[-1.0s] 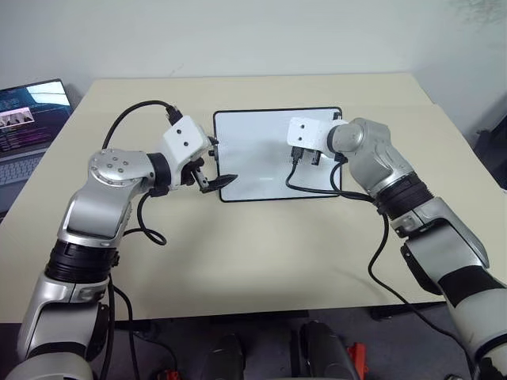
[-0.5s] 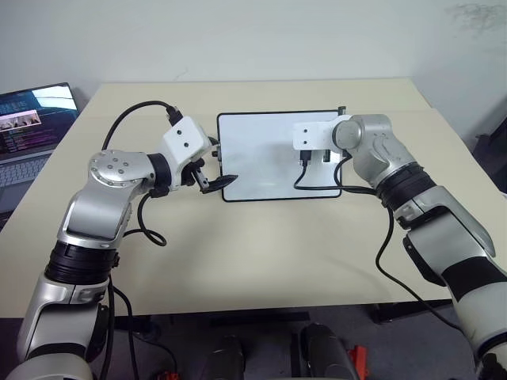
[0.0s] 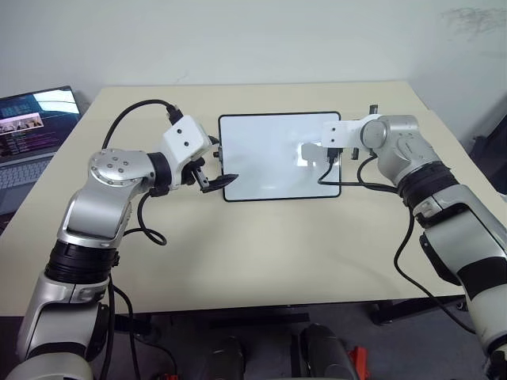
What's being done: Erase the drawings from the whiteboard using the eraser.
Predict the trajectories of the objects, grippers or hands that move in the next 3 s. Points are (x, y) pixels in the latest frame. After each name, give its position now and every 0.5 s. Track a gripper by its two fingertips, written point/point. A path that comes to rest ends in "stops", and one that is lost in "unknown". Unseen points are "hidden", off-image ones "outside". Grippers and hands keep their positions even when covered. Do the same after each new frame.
yellow and black eraser: hidden (353, 103) (426, 188) (428, 202) stops
left gripper: (238, 176)/(220, 141) (235, 184)/(219, 150) (274, 194)/(260, 159) (315, 203)/(304, 167) (309, 198)/(297, 162) (254, 170)/(229, 146) (191, 142)/(151, 133)
right gripper: (335, 142)/(337, 127) (348, 110)/(357, 95) (413, 186)/(424, 176) (412, 200)/(427, 185) (406, 197)/(424, 171) (386, 180)/(413, 159) (363, 171)/(402, 162)

